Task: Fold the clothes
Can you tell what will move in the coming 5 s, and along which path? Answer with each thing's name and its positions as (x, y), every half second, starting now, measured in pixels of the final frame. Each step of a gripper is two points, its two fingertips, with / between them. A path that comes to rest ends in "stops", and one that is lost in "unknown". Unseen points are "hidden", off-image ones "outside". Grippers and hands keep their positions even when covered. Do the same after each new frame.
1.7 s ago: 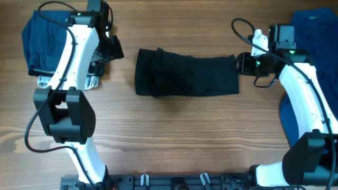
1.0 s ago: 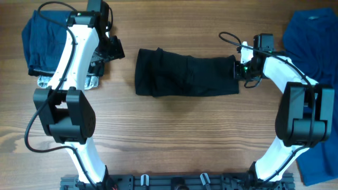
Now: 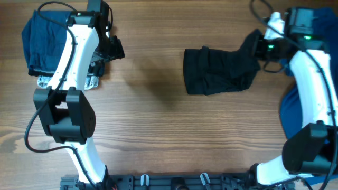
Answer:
black garment: (221, 69) (210, 71) stops
robot's left gripper: (102, 62)/(119, 58) (102, 62)/(120, 57) (138, 48)/(141, 48) (194, 47)/(195, 47) (194, 53)/(194, 53) (188, 42)/(192, 42) (196, 78)/(196, 78) (199, 55)/(202, 56) (190, 43)/(205, 46) (178, 68)/(199, 71) (187, 71)/(194, 72)
robot's right gripper: (248, 49)/(248, 49) (195, 69)/(196, 69) (194, 53)/(210, 53) (229, 72)/(229, 72) (224, 89)/(224, 89) (228, 58)/(228, 58) (223, 59)/(223, 59) (232, 60)/(232, 60) (235, 83)/(239, 85) (255, 72)/(273, 84) (255, 71)/(273, 83)

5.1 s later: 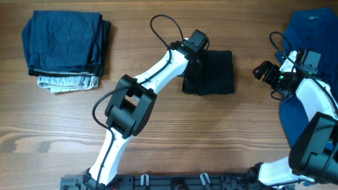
black garment: (209, 72) (181, 50) (85, 9) (59, 2) (67, 24) (62, 35) stops
robot's left gripper: (190, 71)/(190, 71) (175, 38)/(176, 38) outside outside (60, 26)/(60, 26) (39, 56)/(50, 34) (72, 45)/(72, 44) (84, 51)/(84, 51) (103, 34)/(125, 23) stops

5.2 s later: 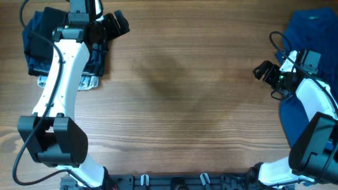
robot's left gripper: (103, 34)/(126, 23) (103, 34)/(126, 23) (103, 34)/(126, 23) (103, 34)/(126, 23) (103, 34)/(126, 23) (103, 34)/(126, 23) (103, 34)/(126, 23) (103, 34)/(126, 23) (110, 26)/(137, 17) (79, 62)/(111, 61) (82, 99)/(108, 95)
robot's right gripper: (255, 71)/(273, 83) (260, 49)/(285, 55) (256, 91)/(290, 80) (245, 103)/(277, 93) (239, 97)/(269, 89) (235, 98)/(264, 92) (233, 100)/(261, 94) stops

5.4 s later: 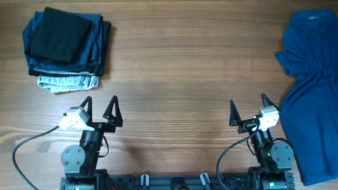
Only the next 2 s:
robot's left gripper: (88, 96)/(112, 95) (89, 101)/(116, 100) stops

